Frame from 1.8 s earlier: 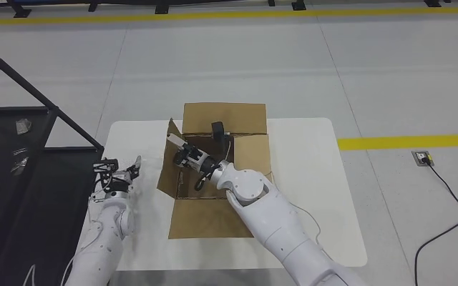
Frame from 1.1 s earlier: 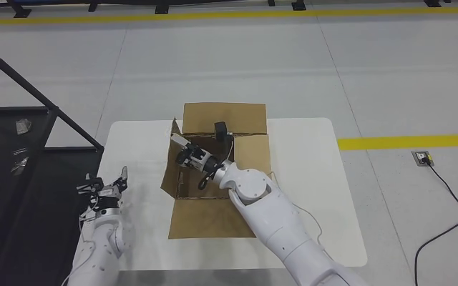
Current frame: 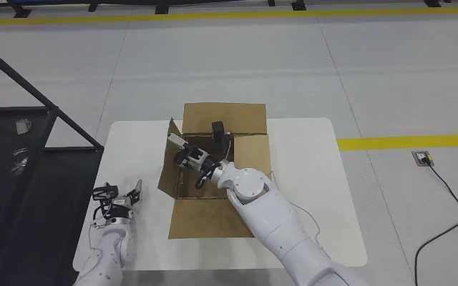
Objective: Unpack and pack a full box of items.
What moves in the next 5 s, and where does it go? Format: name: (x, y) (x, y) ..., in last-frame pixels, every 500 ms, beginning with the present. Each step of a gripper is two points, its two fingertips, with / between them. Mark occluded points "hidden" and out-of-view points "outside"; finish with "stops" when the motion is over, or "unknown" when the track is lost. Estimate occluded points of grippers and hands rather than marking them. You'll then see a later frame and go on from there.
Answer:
robot's left gripper: (104, 185)/(143, 181) (98, 185)/(137, 180) (79, 178)/(120, 168) (79, 185)/(120, 176) (96, 189)/(136, 183) (106, 191)/(144, 186) (85, 199)/(122, 193) (78, 204)/(114, 203) (84, 203)/(117, 204) (86, 201)/(120, 204) (81, 199)/(114, 206)
robot's right gripper: (170, 134)/(178, 155) (169, 135)/(178, 155) (172, 134)/(180, 154) (173, 134)/(180, 155) (171, 136)/(178, 156) (171, 137)/(179, 157) (156, 149)/(168, 167) (146, 156)/(164, 173) (139, 167)/(164, 178) (143, 160)/(162, 174) (158, 151)/(168, 165)

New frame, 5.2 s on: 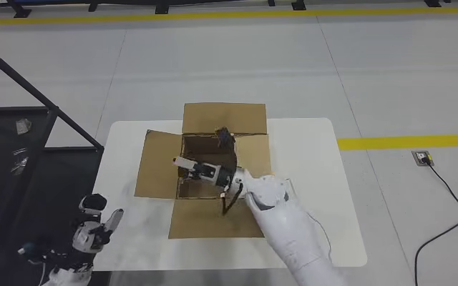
robot's left gripper: (93, 195)/(122, 213) (181, 179)/(198, 205) (192, 182)/(206, 201) (217, 180)/(236, 182) (235, 174)/(250, 170) (242, 168)/(252, 163) (264, 162)/(277, 160) (278, 165)/(302, 161) (284, 169)/(310, 164) (286, 165)/(309, 159) (251, 131)/(252, 123)
robot's right gripper: (176, 160)/(180, 166) (274, 188)/(253, 179) (289, 187)/(263, 179) (313, 198)/(283, 183) (337, 202)/(303, 186) (336, 198)/(302, 184) (377, 204)/(334, 182) (429, 218)/(374, 193) (423, 216)/(370, 192) (426, 219)/(374, 191) (352, 188)/(334, 160)

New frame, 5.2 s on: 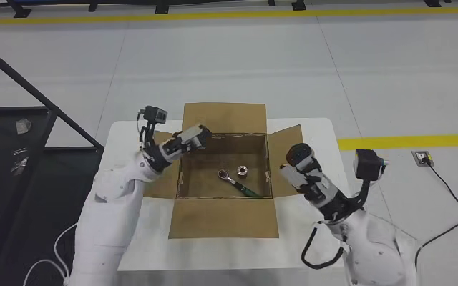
silver metal socket: (243, 172) hidden hidden hidden hidden (238, 163) (275, 152) (331, 153) (325, 173) (321, 185) (322, 186)
robot's left gripper: (210, 133)/(198, 128) (142, 164)/(115, 167) (143, 171)/(115, 175) stops
robot's right gripper: (282, 171)/(294, 147) (210, 161)/(246, 146) (223, 173)/(256, 163) (229, 172)/(252, 166) (234, 170)/(243, 168) (226, 162)/(232, 160) (276, 133)/(284, 132) (331, 147)/(338, 149) (321, 174)/(328, 176) (319, 181)/(326, 182) (314, 170)/(345, 178)

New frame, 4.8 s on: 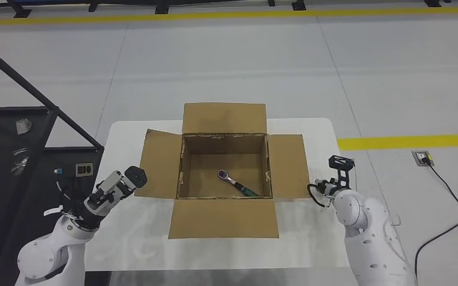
robot's left gripper: (143, 171)/(115, 175) (143, 171)/(115, 175) (126, 172)/(93, 177) (117, 174)/(81, 179) (117, 174)/(81, 179) (117, 174)/(81, 179) (123, 179)/(90, 183) (155, 226)/(148, 222) (165, 228)/(163, 220) (181, 226)/(181, 222) (182, 230)/(182, 230)
robot's right gripper: (313, 180)/(330, 184) (328, 132)/(372, 139) (212, 162)/(248, 145) (207, 180)/(241, 166) (207, 180)/(240, 166) (217, 184)/(245, 157) (216, 192)/(243, 168) (210, 176)/(239, 157) (210, 177)/(239, 158) (212, 184)/(239, 163) (217, 191)/(241, 167)

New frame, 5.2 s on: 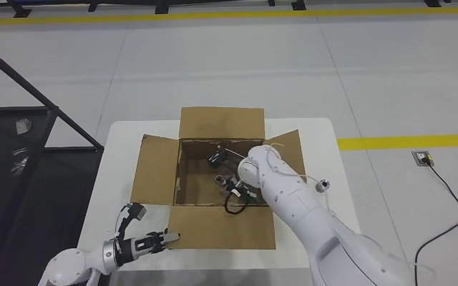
green-handled ratchet wrench: (237, 190) (237, 194) (239, 197) (239, 198) (240, 197) (235, 184) (230, 175) (254, 178) (296, 185) (339, 192) (333, 198)
robot's left gripper: (180, 234)/(180, 234) (180, 241)/(180, 241) (180, 245)/(180, 245) (181, 246)/(181, 246) (182, 245)/(182, 245) (180, 236)/(179, 236) (176, 228)/(175, 228) (172, 225)/(172, 225) (169, 226)/(169, 226) (175, 226)/(175, 226) (170, 233)/(166, 225)
robot's right gripper: (220, 195)/(244, 169) (222, 202)/(244, 176) (229, 199)/(239, 187) (231, 204)/(240, 194) (237, 200)/(238, 199) (226, 180)/(227, 179) (216, 171)/(217, 170) (232, 167)/(232, 166) (261, 160)/(262, 159) (335, 186)/(336, 186) (330, 191)/(331, 191)

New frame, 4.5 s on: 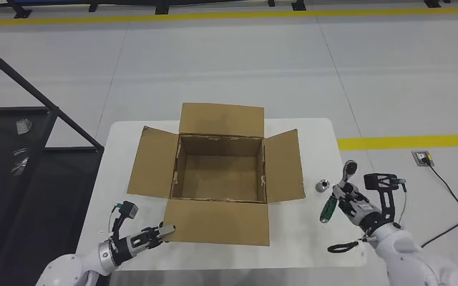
green-handled ratchet wrench: (339, 192) (333, 198) (329, 203) stops
robot's left gripper: (175, 226)/(175, 226) (170, 233)/(166, 225) (170, 234)/(166, 226) (170, 232)/(166, 224) (171, 233)/(167, 225) (156, 230)/(145, 226) (122, 218)/(90, 217) (149, 226)/(140, 220) (166, 221)/(165, 217) (170, 222)/(169, 222) (170, 225)/(170, 225)
robot's right gripper: (335, 186)/(336, 186) (330, 191)/(331, 191) (328, 199)/(328, 199) (324, 192)/(345, 201) (317, 170)/(340, 169) (274, 183)/(294, 168) (266, 191)/(284, 172) (284, 190)/(308, 172) (291, 186)/(318, 175) (308, 194)/(342, 196) (313, 199)/(350, 202)

